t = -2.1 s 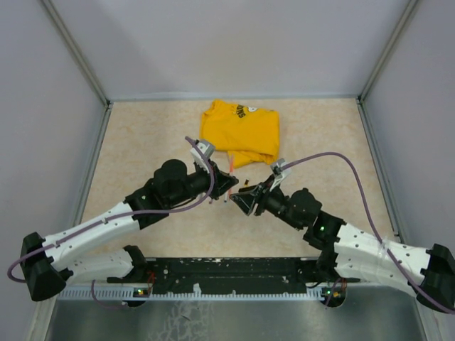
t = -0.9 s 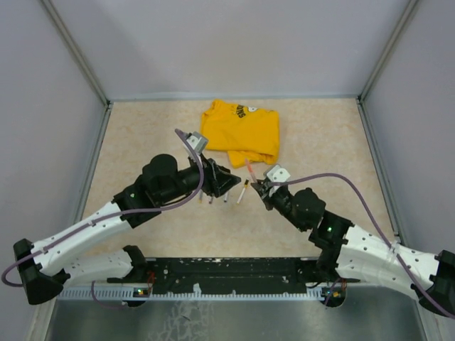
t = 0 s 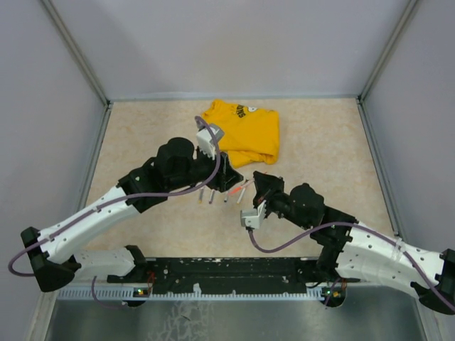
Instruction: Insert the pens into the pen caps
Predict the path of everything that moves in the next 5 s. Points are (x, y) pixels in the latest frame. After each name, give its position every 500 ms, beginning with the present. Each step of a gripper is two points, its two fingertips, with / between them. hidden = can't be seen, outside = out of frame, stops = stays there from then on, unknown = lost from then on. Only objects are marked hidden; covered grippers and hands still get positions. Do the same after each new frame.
orange pen: (244, 185) (246, 184) (249, 183) (240, 179) (228, 173) (204, 165) (190, 167) (181, 169) (181, 171) stops
robot's left gripper: (232, 170)/(243, 177) (240, 184)/(248, 191) (246, 192)/(250, 196) (247, 193)/(247, 193) (232, 184)/(232, 184) (204, 175)/(204, 175) (194, 177)/(194, 177) (182, 181)/(182, 181) (183, 184)/(183, 184) stops
robot's right gripper: (253, 174)/(253, 173) (252, 178)/(252, 177) (251, 178)/(251, 178) (251, 181)/(250, 178) (253, 184)/(254, 176) (235, 173)/(242, 167) (221, 160)/(227, 157) (212, 149)/(220, 148) (213, 151)/(221, 150) stops

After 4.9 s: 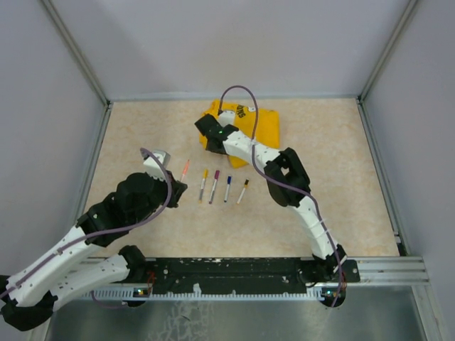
orange pen: (184, 172) (183, 172) (183, 172) (184, 172) (185, 172) (187, 172) (190, 172) (192, 172) stops
robot's left gripper: (185, 185)/(185, 185) (183, 185)/(183, 185) (184, 185)/(184, 185) (184, 185)/(184, 185) (185, 185)/(185, 185) (187, 184)/(187, 184) (190, 184)/(190, 184) (192, 184)/(192, 184) stops
robot's right gripper: (214, 148)/(224, 150) (215, 154)/(224, 156) (214, 158)/(221, 159) (217, 158)/(223, 158) (224, 166)/(230, 165) (234, 178)/(240, 176) (248, 207)/(253, 202) (247, 210)/(254, 204) (247, 204)/(257, 200) (252, 205)/(261, 206) (252, 207)/(260, 208)

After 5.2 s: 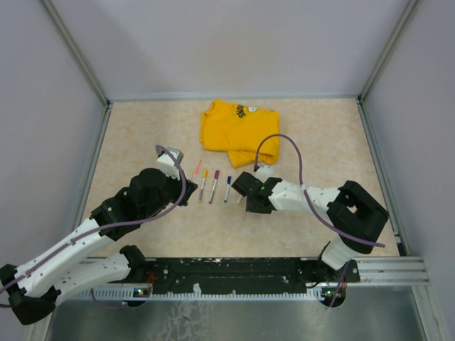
orange pen: (196, 172) (195, 172) (191, 171) stops
translucent pen cap: (244, 215) (243, 215) hidden hidden hidden hidden hidden hidden hidden hidden (264, 210)
robot's left gripper: (196, 185)/(196, 185) (196, 184)/(196, 184) (192, 183)/(192, 183) (189, 184)/(189, 184) (186, 185)/(186, 185) (185, 185)/(185, 185) (186, 185)/(186, 185) (186, 185)/(186, 185) (187, 184)/(187, 184) stops
robot's right gripper: (253, 207)/(261, 208) (244, 204)/(252, 203) (242, 211)/(245, 201) (247, 225)/(243, 216) (245, 219)/(239, 209) (242, 220)/(237, 213) (243, 220)/(240, 216) (244, 219)/(244, 218) (252, 206)/(253, 206) (263, 204)/(264, 204) (263, 207)/(265, 207)

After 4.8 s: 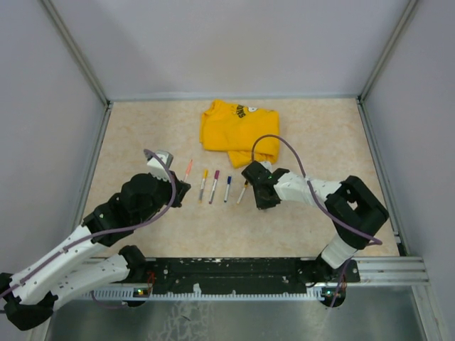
orange pen: (188, 171) (188, 171) (189, 171) (192, 168) (207, 167) (233, 175) (244, 177) (245, 178) (244, 179) (243, 178) (242, 176)
robot's left gripper: (188, 185)/(188, 185) (190, 184)/(190, 184) (190, 184)/(190, 184) (193, 180)/(193, 180) (208, 176)/(208, 176) (238, 184)/(238, 184) (246, 188)/(246, 188) (247, 190)/(247, 190) (245, 190)/(245, 190) (244, 190)/(244, 190) (244, 186)/(244, 186)
robot's right gripper: (264, 207)/(265, 207) (262, 207)/(265, 207) (267, 205)/(267, 204) (266, 180)/(266, 180) (271, 160)/(271, 160) (271, 153)/(272, 153) (264, 152)/(264, 152) (261, 153)/(261, 153) (259, 155)/(259, 155) (254, 158)/(254, 158) (252, 158)/(252, 157)

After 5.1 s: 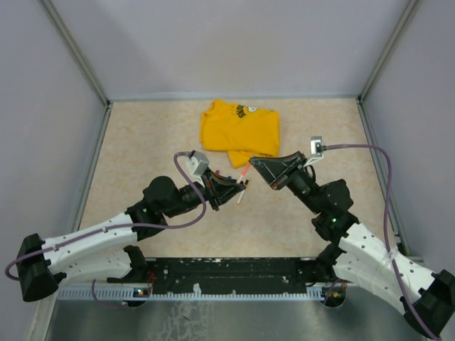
orange pen: (242, 175) (242, 173) (243, 166) (244, 169) (246, 175) (246, 175) (246, 171) (254, 167) (260, 168) (261, 170) (258, 157)
translucent pen cap: hidden hidden (250, 153) (252, 156) (254, 162) (254, 163) (254, 159) (262, 155) (268, 157) (269, 159) (266, 144)
robot's left gripper: (245, 185)/(245, 185) (246, 181)/(246, 181) (246, 177)/(246, 177) (246, 180)/(246, 180) (249, 186)/(249, 186) (248, 185)/(248, 185) (250, 178)/(250, 178) (258, 171)/(258, 171) (262, 176)/(262, 176) (261, 181)/(261, 181) (262, 161)/(262, 161)
robot's right gripper: (251, 157)/(251, 157) (251, 156)/(251, 156) (249, 161)/(251, 159) (255, 159)/(259, 156) (253, 152)/(256, 150) (250, 153)/(251, 153) (250, 148)/(250, 148) (259, 143)/(259, 143) (263, 149)/(263, 149) (264, 154)/(264, 154) (254, 158)/(256, 157)

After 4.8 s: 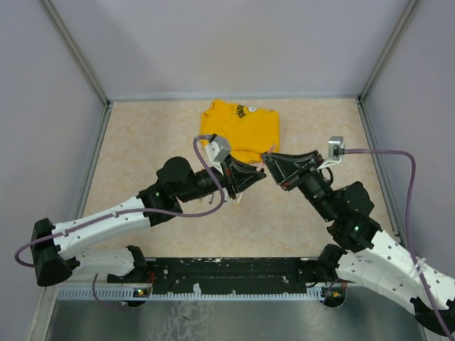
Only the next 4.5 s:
orange pen: (263, 162) (250, 150) (243, 150) (238, 168) (210, 172) (194, 180) (190, 185) stops
translucent pen cap: (272, 149) (257, 137) (249, 137) (244, 156) (214, 160) hidden hidden hidden hidden (192, 175)
robot's left gripper: (264, 170)/(264, 170) (255, 158)/(255, 158) (246, 161)/(246, 161) (243, 183)/(243, 183) (207, 178)/(207, 178) (195, 182)/(195, 182) (190, 188)/(190, 188) (189, 186)/(192, 186) (186, 186)/(193, 186) (177, 162)/(193, 162)
robot's right gripper: (261, 154)/(262, 153) (255, 163)/(258, 161) (265, 182)/(269, 180) (275, 187)/(280, 187) (274, 190)/(279, 191) (270, 192)/(276, 192) (269, 192)/(274, 192) (269, 193)/(274, 193) (271, 196)/(278, 196) (267, 195)/(287, 196)

